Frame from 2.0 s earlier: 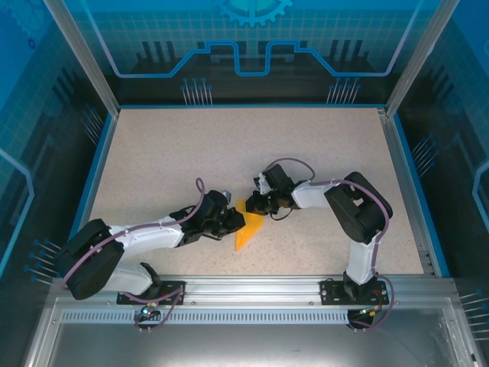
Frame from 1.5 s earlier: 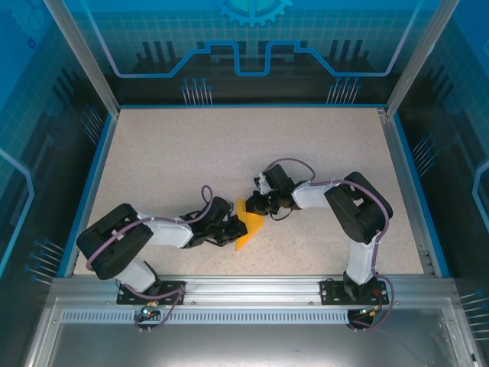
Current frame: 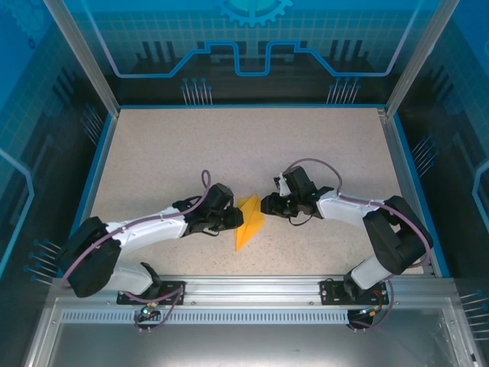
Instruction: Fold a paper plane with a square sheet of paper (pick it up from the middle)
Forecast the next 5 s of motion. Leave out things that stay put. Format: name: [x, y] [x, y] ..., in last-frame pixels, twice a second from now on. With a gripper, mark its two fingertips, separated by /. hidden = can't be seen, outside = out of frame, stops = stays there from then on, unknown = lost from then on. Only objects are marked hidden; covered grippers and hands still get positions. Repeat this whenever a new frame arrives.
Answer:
orange folded paper: [248, 219] [248, 219] [248, 219] [248, 219] [248, 219] [248, 219] [247, 218] [246, 217] [244, 215] [242, 214] [241, 212]
robot's right gripper: [261, 209]/[268, 210] [261, 215]/[268, 217] [259, 217]/[266, 219] [256, 216]/[263, 219] [257, 220]/[264, 224] [254, 219]/[261, 222] [248, 216]/[255, 219] [245, 215]/[248, 217] [247, 218]/[248, 218] [242, 216]/[244, 217] [239, 211]/[241, 212]

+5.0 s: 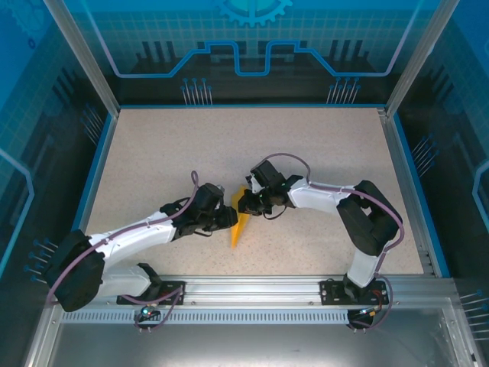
orange folded paper: [241, 212] [264, 208] [274, 215] [263, 222] stops
robot's left gripper: [227, 220]/[235, 218] [220, 215]/[227, 213] [205, 217]/[212, 214] [195, 220]/[205, 215] [211, 224]/[221, 219] [223, 223]/[233, 218] [226, 221]/[236, 216] [235, 223]/[244, 219] [236, 223]/[245, 219] [236, 222]/[246, 218] [241, 222]/[252, 218]
robot's right gripper: [239, 211]/[241, 212] [261, 209]/[263, 209] [282, 208]/[285, 207] [248, 221]/[264, 215] [267, 213]/[283, 213] [260, 217]/[269, 218] [269, 219]/[272, 220] [279, 209]/[286, 211] [267, 227]/[269, 227] [272, 228]/[274, 228] [274, 230]/[275, 230]

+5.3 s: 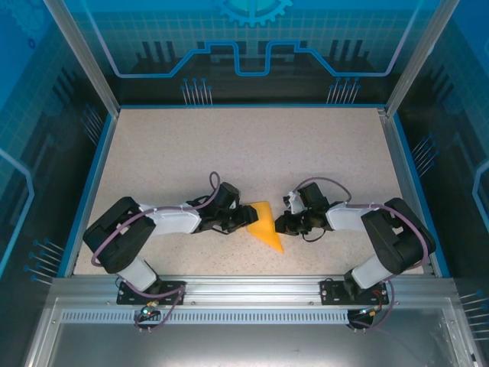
robot's left gripper: [245, 224]/[256, 219] [254, 219]/[262, 215] [256, 216]/[257, 215] [253, 214]/[254, 214] [253, 212]/[254, 212] [253, 213]/[254, 212] [253, 213]/[254, 212] [253, 213]/[254, 213] stops
robot's right gripper: [274, 229]/[275, 230] [274, 229]/[275, 230] [273, 228]/[276, 229] [270, 225]/[279, 222] [264, 239]/[273, 231] [264, 239]/[271, 232] [265, 238]/[271, 232] [264, 236]/[270, 230] [265, 236]/[269, 233] stops

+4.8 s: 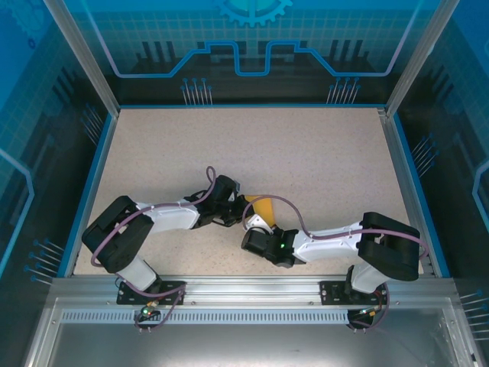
robot's left gripper: [252, 213]/[254, 212] [241, 209]/[251, 202] [233, 209]/[245, 202] [234, 209]/[245, 202] [236, 210]/[247, 204] [246, 216]/[255, 211] [257, 215]/[265, 211] [259, 214]/[267, 211] [264, 214]/[273, 211] stops

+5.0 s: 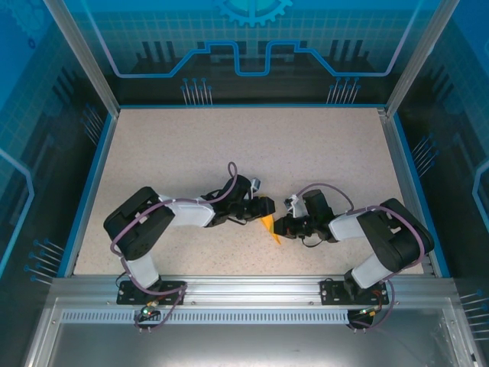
robot's right gripper: [271, 230]/[272, 230] [271, 230]/[271, 230] [271, 230]/[271, 230] [272, 229]/[273, 230] [274, 232]/[275, 232] [274, 234]/[275, 234] [275, 238]/[279, 239] [277, 239]/[279, 239] [279, 238]/[281, 238] [273, 227]/[274, 228] [272, 232]/[273, 233]

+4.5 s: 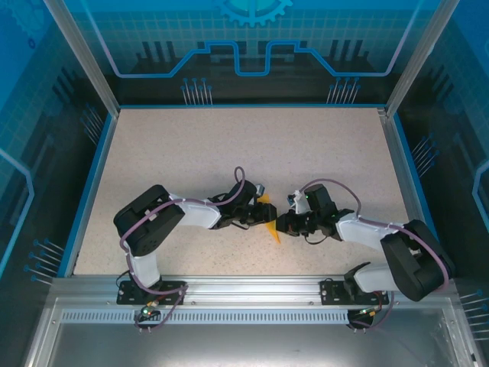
robot's left gripper: [267, 218]/[276, 216] [267, 218]/[276, 216] [267, 218]/[276, 216] [268, 218]/[276, 216] [268, 218]/[276, 216] [268, 218]/[276, 216] [268, 219]/[276, 216] [268, 219]/[276, 216] [268, 219]/[276, 216] [267, 217]/[276, 216] [266, 205]/[273, 205]
robot's right gripper: [273, 227]/[274, 228] [272, 232]/[273, 233] [275, 237]/[276, 237] [273, 236]/[275, 236] [274, 239]/[275, 239] [277, 242]/[278, 242] [279, 245]/[281, 245] [275, 233]/[277, 233] [270, 231]/[272, 231] [273, 233]/[274, 234] [273, 233]/[273, 234]

